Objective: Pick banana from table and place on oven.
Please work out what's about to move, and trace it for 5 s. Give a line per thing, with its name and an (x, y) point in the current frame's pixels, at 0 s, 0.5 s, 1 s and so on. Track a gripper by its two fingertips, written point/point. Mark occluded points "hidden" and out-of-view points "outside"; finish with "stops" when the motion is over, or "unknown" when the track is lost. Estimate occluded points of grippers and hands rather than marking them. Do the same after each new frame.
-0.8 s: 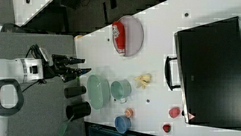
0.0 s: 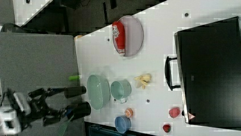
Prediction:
peeled yellow toy banana: (143, 80) (143, 80) (143, 80) (142, 80) (140, 80) (139, 80) (131, 79) (120, 79) (121, 79) (177, 83) (204, 84)
black two-finger gripper: (67, 89)/(76, 106) (95, 85)/(104, 99) (123, 81)/(132, 92) (135, 79)/(142, 88) (136, 79)/(141, 85) (136, 79)/(141, 83) (128, 77)/(133, 82) (116, 75)/(122, 82) (115, 74)/(122, 82) (171, 80)/(178, 87) (191, 75)/(202, 87)

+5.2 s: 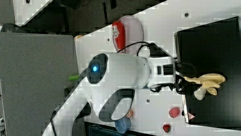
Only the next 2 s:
black two-finger gripper: (187, 69)/(202, 86) (138, 71)/(152, 87) (76, 72)/(86, 92) (71, 77)/(79, 96) (71, 79)/(78, 98)

